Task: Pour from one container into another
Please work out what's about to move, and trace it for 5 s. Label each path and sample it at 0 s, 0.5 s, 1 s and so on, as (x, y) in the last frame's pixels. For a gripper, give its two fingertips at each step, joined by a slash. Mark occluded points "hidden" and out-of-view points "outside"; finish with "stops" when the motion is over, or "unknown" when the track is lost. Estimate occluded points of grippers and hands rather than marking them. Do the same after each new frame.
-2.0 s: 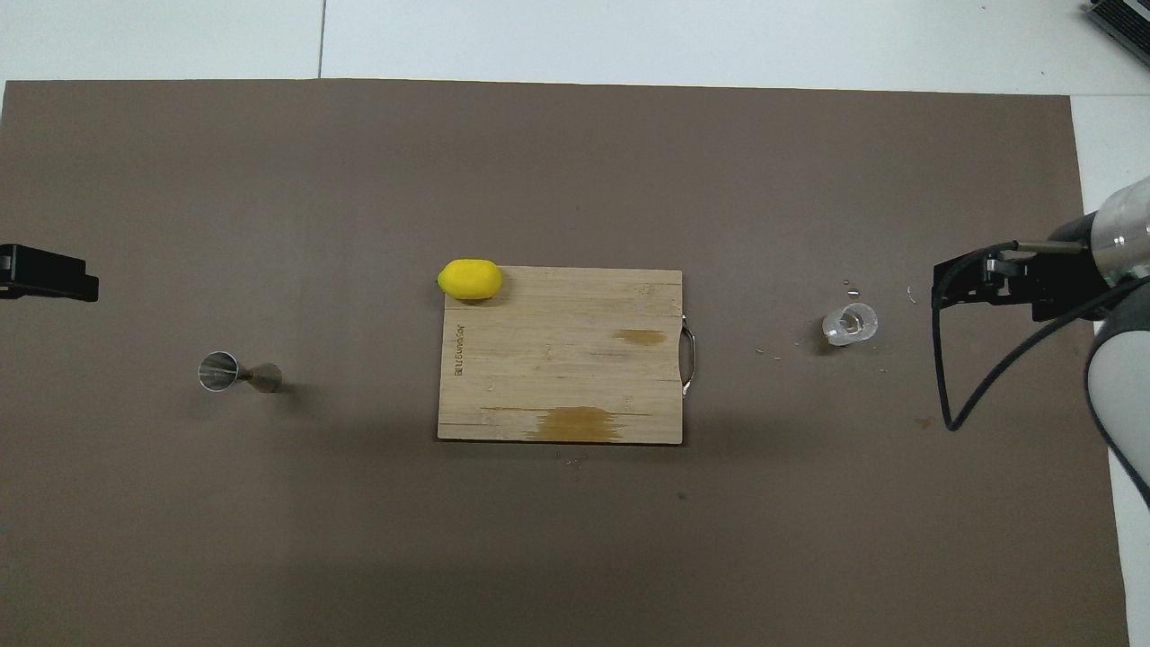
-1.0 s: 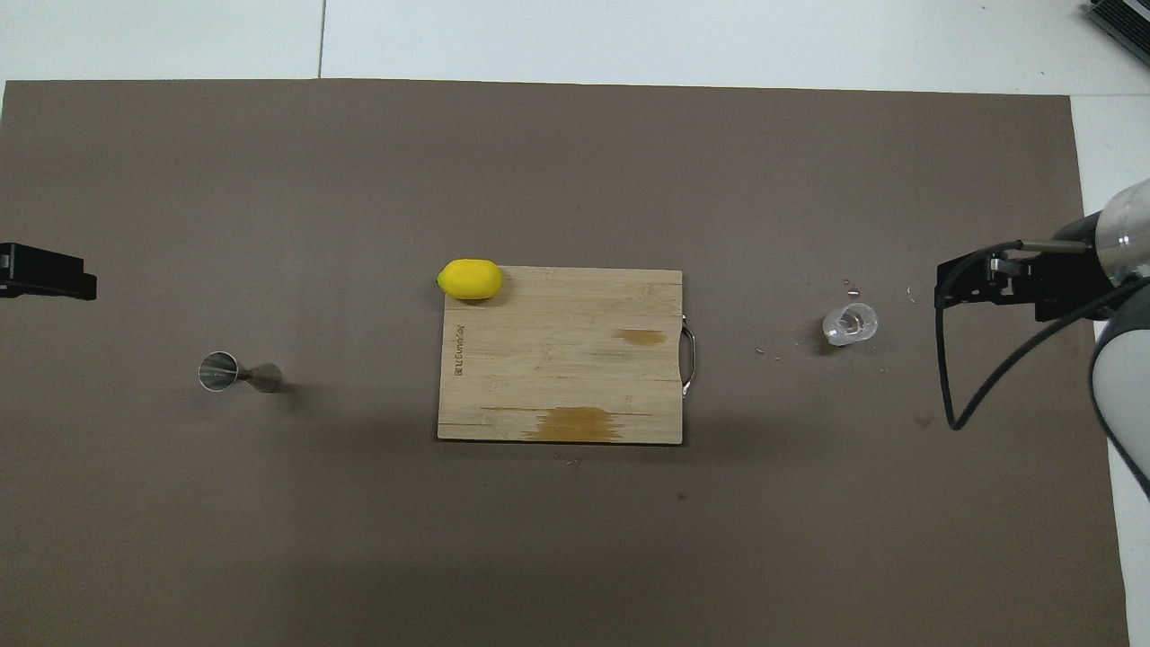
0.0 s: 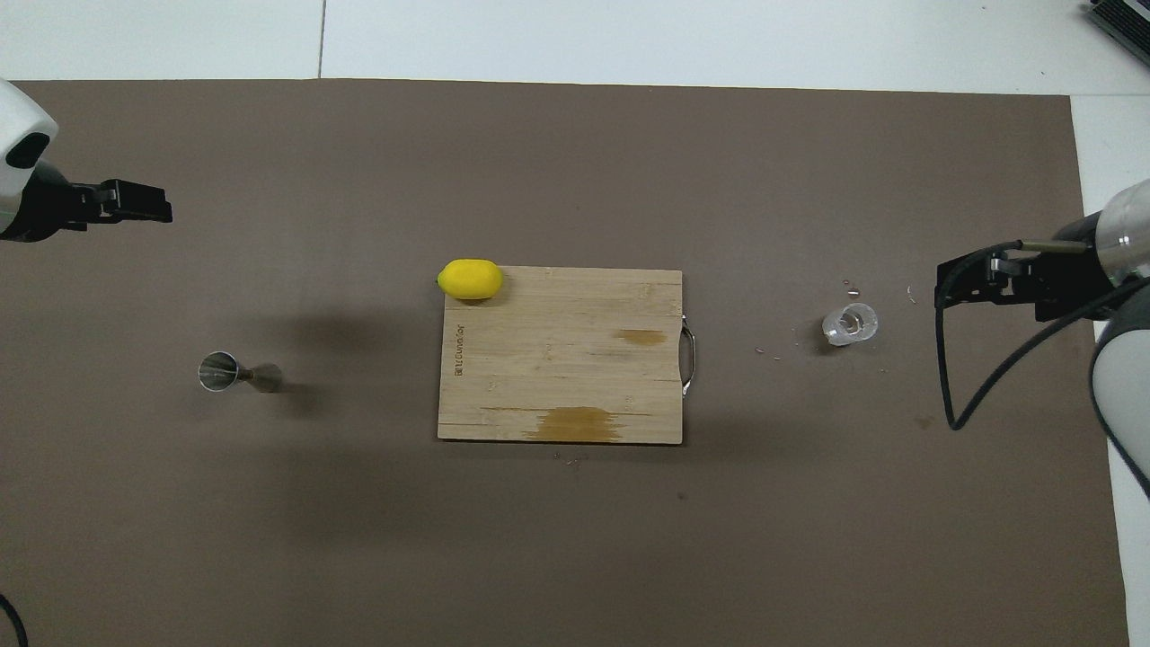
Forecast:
robot's left gripper: (162, 211)/(81, 219) (168, 191)/(88, 205) (200, 214)/(121, 225) (214, 247)/(139, 252) (151, 292)/(113, 258) (148, 373)/(148, 306) (174, 408)/(176, 336) (221, 425)/(222, 355) (245, 422)/(248, 353) (253, 398)/(254, 366) (268, 381)/(269, 365)

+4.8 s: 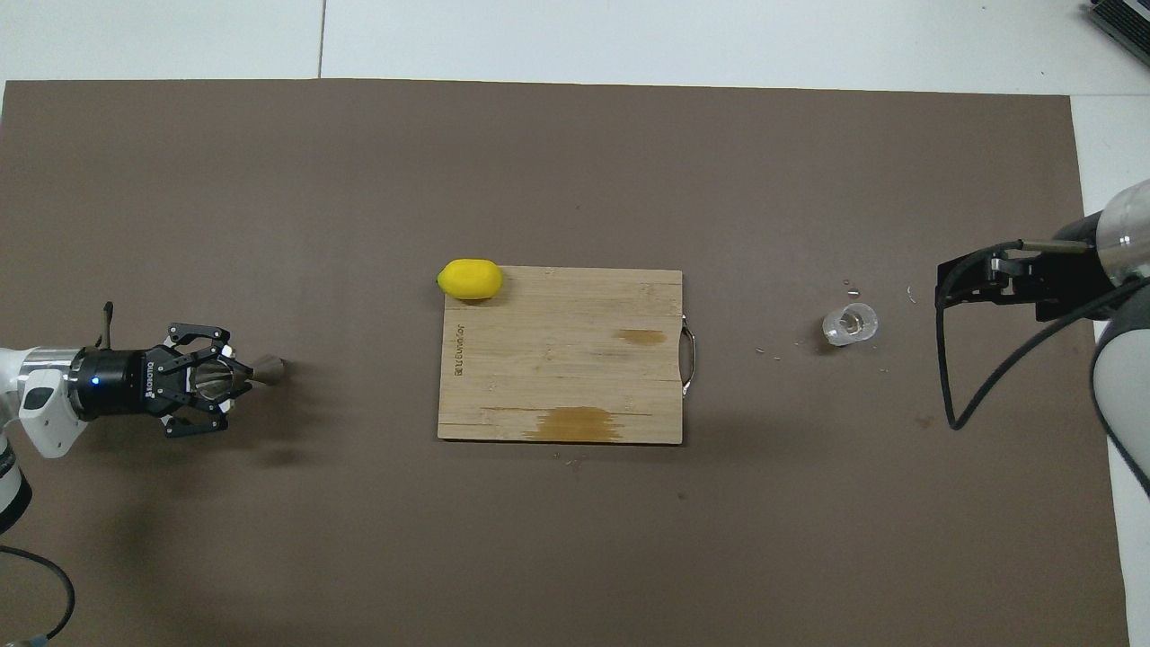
metal jigger: (241, 376) (268, 368) (335, 350) (427, 338) (564, 336) (613, 331) (616, 332) (618, 332) (620, 332) (615, 331) (602, 334)
robot's left gripper: (260, 383)/(260, 367) (290, 375)/(292, 358) (394, 348)/(395, 331) (552, 334)/(549, 317) (638, 329)/(632, 313) (654, 321)/(648, 307) (651, 320)/(645, 305) (660, 327)/(654, 313) (660, 335)/(646, 304) (643, 344)/(615, 282) (570, 346)/(544, 284)
robot's right gripper: (1037, 309)/(942, 298) (1038, 309)/(943, 298) (1038, 309)/(943, 298) (1040, 309)/(944, 297) (1051, 302)/(956, 289) (1032, 310)/(943, 283) (986, 327)/(924, 265) (941, 319)/(913, 248) (913, 321)/(899, 256) (878, 343)/(869, 282) (865, 357)/(854, 297)

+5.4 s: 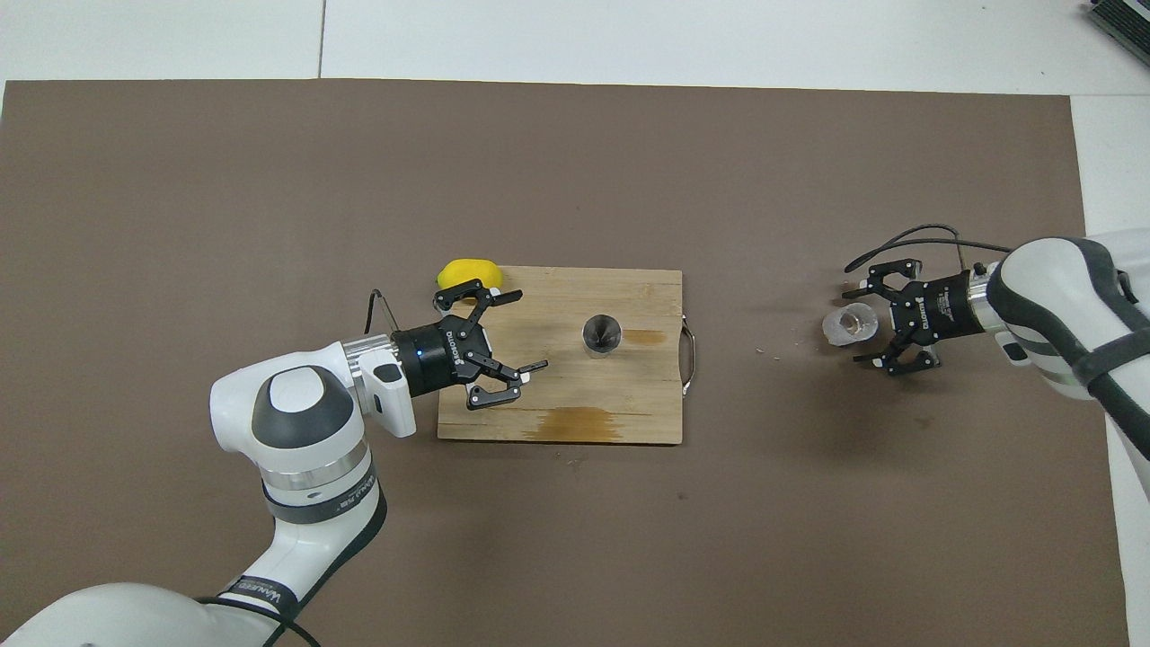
clear shot glass: (850, 325) (850, 323) (827, 310) (783, 297) (731, 292) (677, 289) (654, 308) (643, 317) hidden hidden hidden
robot's left gripper: (544, 357)/(520, 293) (415, 342)/(400, 272) (184, 359)/(182, 281) (17, 347)/outside outside outside (31, 317)/outside (62, 300)/outside (57, 299)/outside (57, 299)/outside (51, 282)/outside
robot's right gripper: (855, 356)/(844, 299) (845, 345)/(838, 306) (842, 328)/(838, 294) (774, 320)/(768, 286) (724, 310)/(720, 274) (687, 312)/(682, 273) (666, 327)/(658, 289) (667, 329)/(656, 291) (663, 324)/(648, 287) (651, 330)/(632, 296) (655, 327)/(635, 293)

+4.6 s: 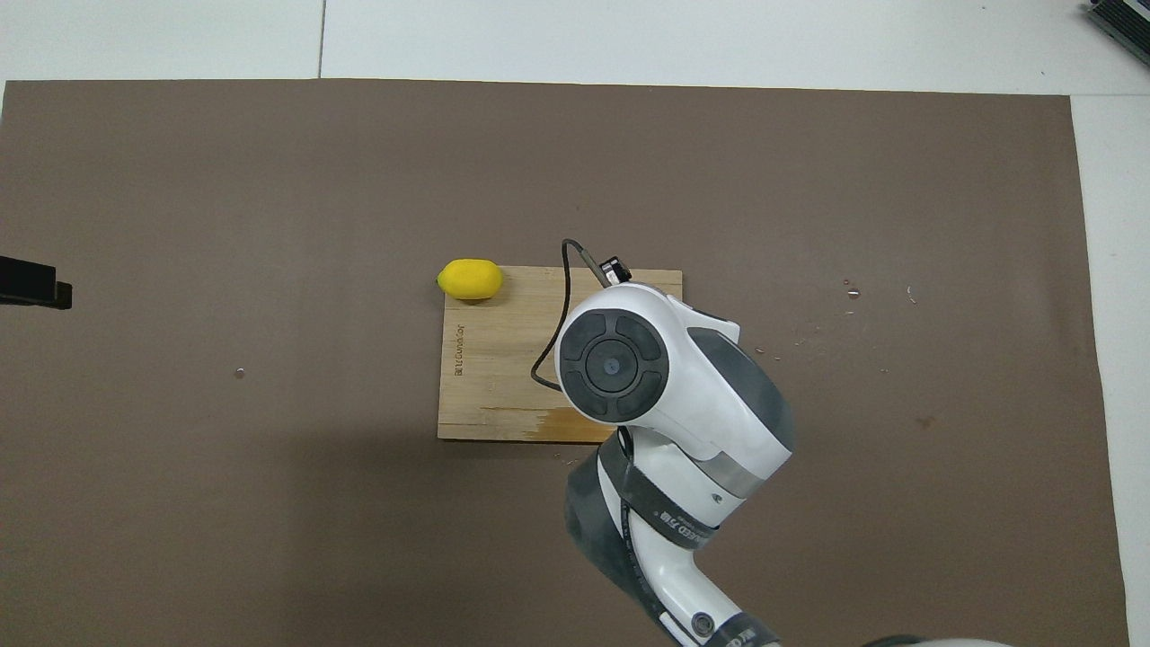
clear shot glass: hidden hidden hidden (660, 308) (704, 306) (750, 319) (794, 331) stops
robot's left gripper: (56, 295)/outside (51, 279)/outside (49, 278)/outside (40, 275)/outside (36, 275)/outside (37, 275)/outside (37, 275)/outside (48, 272)/outside (61, 271)/outside stops
robot's right gripper: (653, 329)/(633, 295) (655, 325)/(636, 291) (654, 327)/(640, 290) (665, 327)/(657, 290) (726, 329)/(722, 294) (775, 348)/(772, 315) (789, 349)/(787, 316) (793, 360)/(792, 308) (835, 363)/(820, 298) (904, 367)/(846, 327) (971, 319)/(885, 304)

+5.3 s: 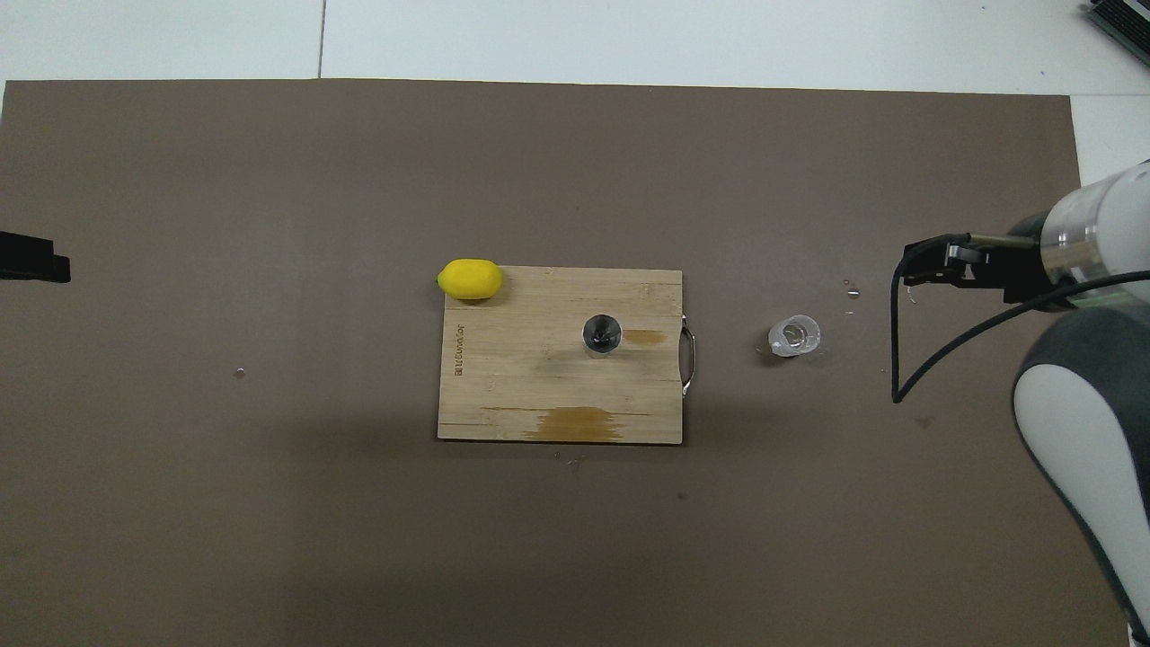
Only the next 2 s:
robot's left gripper: (54, 268)/outside (81, 268)/outside (102, 259)/outside stops
robot's right gripper: (1009, 286)/(915, 270) (1034, 301)/(936, 284) (1025, 311)/(929, 294) (1019, 309)/(924, 292) (1010, 313)/(916, 297)

